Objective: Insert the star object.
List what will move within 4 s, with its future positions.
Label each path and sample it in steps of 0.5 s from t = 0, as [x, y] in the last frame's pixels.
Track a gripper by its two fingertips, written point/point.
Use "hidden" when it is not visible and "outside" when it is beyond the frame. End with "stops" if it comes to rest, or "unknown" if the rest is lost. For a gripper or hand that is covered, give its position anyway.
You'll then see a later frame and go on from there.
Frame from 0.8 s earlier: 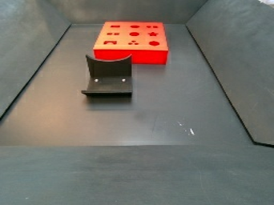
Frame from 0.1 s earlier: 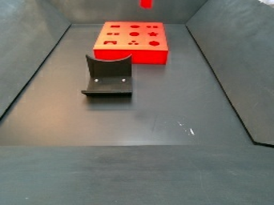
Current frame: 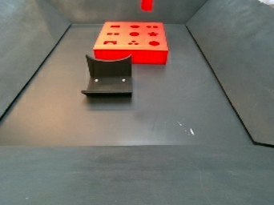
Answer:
red star peg: [147, 5] [149, 9] [151, 14] [153, 18] [154, 20] [153, 20] [152, 23] [150, 26] [149, 28]
robot gripper: outside outside [145, 5]/[158, 6] [147, 10]/[160, 10] [147, 12]/[161, 13] [147, 14]/[160, 14] [145, 18]/[158, 18] [144, 22]/[156, 23] [143, 25]/[155, 25]

